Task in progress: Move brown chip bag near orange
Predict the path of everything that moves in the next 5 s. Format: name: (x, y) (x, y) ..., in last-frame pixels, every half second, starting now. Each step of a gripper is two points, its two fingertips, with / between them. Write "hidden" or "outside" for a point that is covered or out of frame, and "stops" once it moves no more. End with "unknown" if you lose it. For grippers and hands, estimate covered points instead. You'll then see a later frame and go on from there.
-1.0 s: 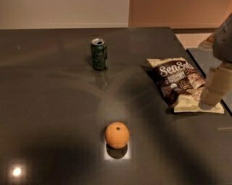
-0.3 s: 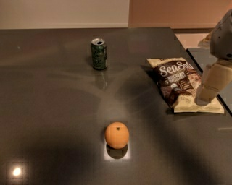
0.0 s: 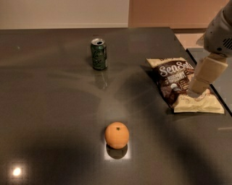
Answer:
robot gripper: (192, 95)/(196, 44) (180, 84)/(190, 46) (173, 77)/(186, 50) (169, 73)/(185, 54) (168, 74)/(184, 57) (167, 74)/(183, 60) (168, 76)/(182, 63) (169, 77)/(181, 66) (172, 77)/(176, 72) (173, 75)/(175, 72) (172, 76)/(174, 73)

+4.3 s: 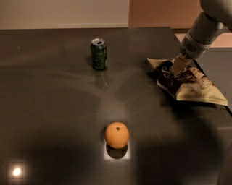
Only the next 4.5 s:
brown chip bag: (186, 82) (183, 86) (179, 90) (176, 95) (172, 103) (167, 110) (162, 117) (158, 121) (155, 120) (152, 120)
robot gripper: (173, 75)/(175, 72) (172, 76)/(174, 73) (171, 76)/(173, 73) (169, 79)/(171, 75) (163, 86)/(166, 83) (158, 92)/(160, 88) (152, 98)/(154, 94) (147, 102)/(149, 98) (145, 101)/(147, 97) (142, 100)/(145, 96)

